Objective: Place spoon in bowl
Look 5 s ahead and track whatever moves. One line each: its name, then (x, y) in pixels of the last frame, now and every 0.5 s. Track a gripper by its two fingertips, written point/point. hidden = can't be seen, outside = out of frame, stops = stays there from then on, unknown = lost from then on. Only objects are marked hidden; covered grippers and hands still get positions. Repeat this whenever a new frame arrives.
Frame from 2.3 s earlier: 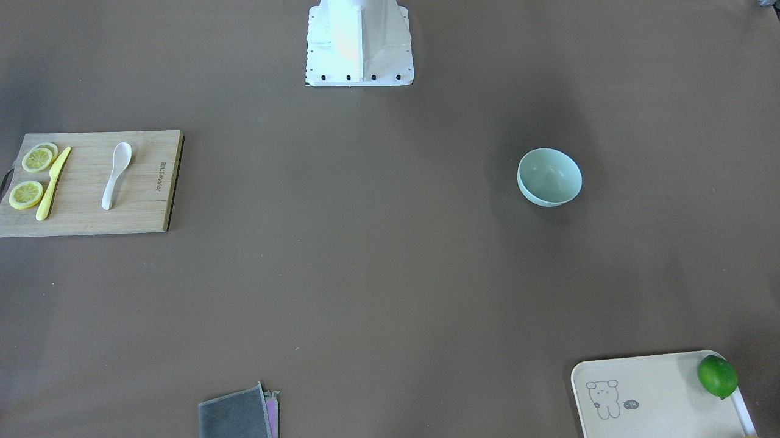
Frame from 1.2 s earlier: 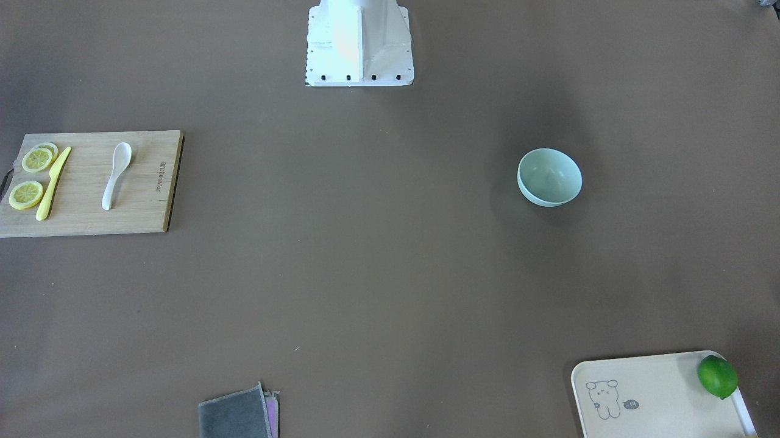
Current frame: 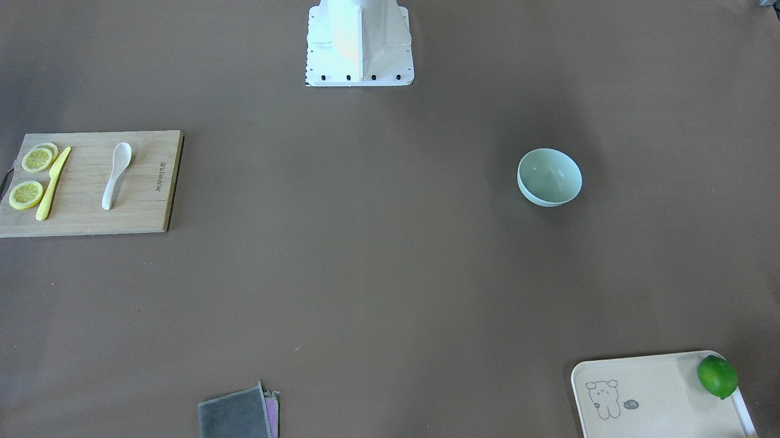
light green bowl: (550, 178) (550, 178) (550, 178) (550, 178) (550, 178) (527, 180) (494, 184) (454, 185) (392, 179) (360, 173) (348, 168)
robot's left gripper: outside outside/(760, 152) (704, 182)/(659, 176) (621, 191)/(579, 185) (595, 193)/(557, 186) (582, 192)/(558, 188) (560, 192)/(558, 192) (483, 187)/(480, 187) (422, 176)/(420, 176) (389, 173)/(387, 173) (374, 165)/(372, 165)
robot's right gripper: outside outside outside outside (19, 154)/outside (41, 157)/outside (59, 159)/(12, 174) (100, 168)/(55, 178) (112, 170)/(73, 175) (116, 173)/(80, 174) (117, 180)/(84, 179)

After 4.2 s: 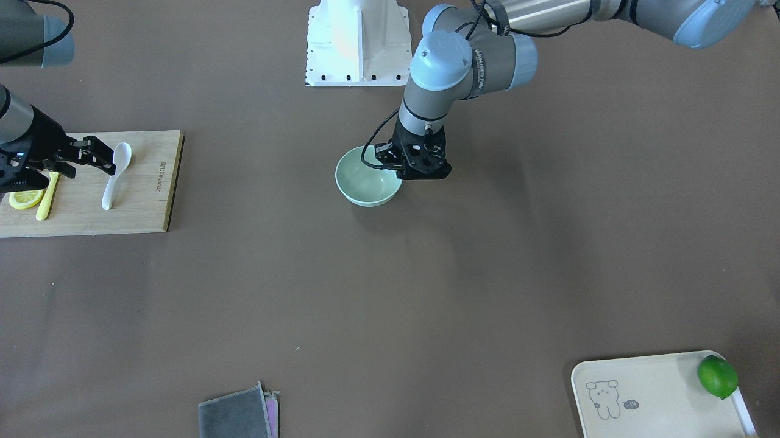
light green bowl: (368, 176) (355, 171) (343, 166) (334, 163) stops
white spoon: (117, 172) (117, 172) (117, 172) (117, 172) (116, 172) (139, 176) (224, 176) (273, 176) (322, 176) (331, 177) (334, 178)
robot's left gripper: (404, 176)/(402, 176) (383, 169)/(380, 169) (372, 164)/(370, 164) (369, 163)/(367, 163) (376, 163)/(362, 163) (431, 162)/(390, 158) (509, 166)/(467, 159) (556, 172)/(513, 164) (560, 174)/(516, 165) (566, 176)/(522, 169) (622, 183)/(575, 174)
robot's right gripper: (114, 171)/(76, 174) (115, 175)/(81, 175) (120, 184)/(89, 183) (125, 187)/(99, 186) (120, 187)/(109, 187) (136, 190)/(128, 190) (226, 193)/(218, 193) (295, 186)/(287, 186) (328, 179)/(319, 179) (334, 189)/(306, 189) (212, 213)/(163, 218)

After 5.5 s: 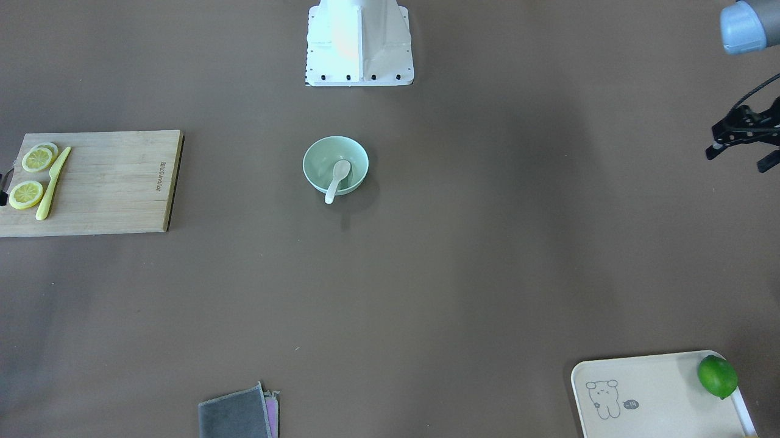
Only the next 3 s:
robot's left gripper: (762, 166)/(714, 155) outside/(778, 144) outside outside outside outside outside
robot's right gripper: (3, 201)/outside outside outside outside outside outside outside

